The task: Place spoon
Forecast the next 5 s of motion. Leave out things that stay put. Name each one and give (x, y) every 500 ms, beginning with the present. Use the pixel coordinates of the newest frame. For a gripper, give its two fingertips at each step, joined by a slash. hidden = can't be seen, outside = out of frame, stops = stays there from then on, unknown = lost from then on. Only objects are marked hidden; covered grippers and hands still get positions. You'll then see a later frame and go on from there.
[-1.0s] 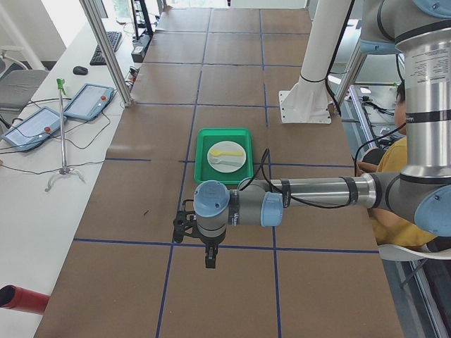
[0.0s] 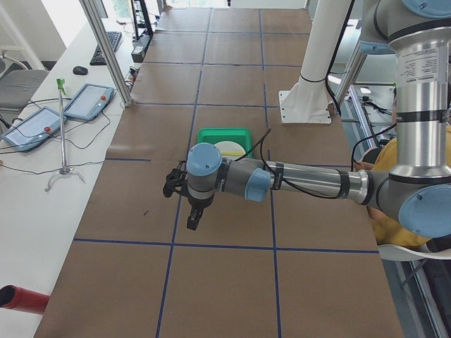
yellow plastic spoon: (226, 153) hidden (226, 153) (226, 153) (226, 153) (226, 153) (226, 152) (225, 150) (225, 148) (224, 142) (223, 139)
black robot gripper: (191, 230)/(193, 223) (199, 190)/(201, 184) (210, 158)/(211, 153) (220, 156)/(220, 151) (225, 155)/(225, 150) (226, 155)/(226, 151) (228, 155)/(228, 151) (227, 152)/(227, 149) (227, 149)/(227, 147) (226, 144)/(226, 141) (221, 140)/(221, 136)

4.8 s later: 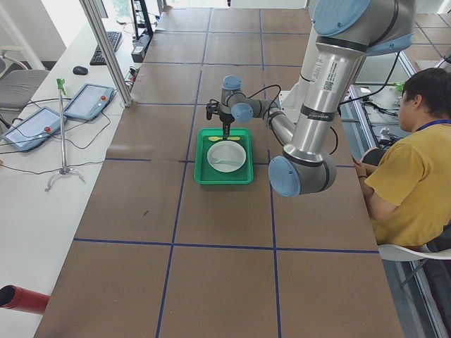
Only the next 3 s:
black robot gripper: (225, 140)/(225, 137) (213, 138)/(214, 135) (198, 153)/(197, 149) (178, 198)/(171, 194) (187, 225)/(184, 221) (198, 252)/(197, 247) (203, 265)/(204, 261)

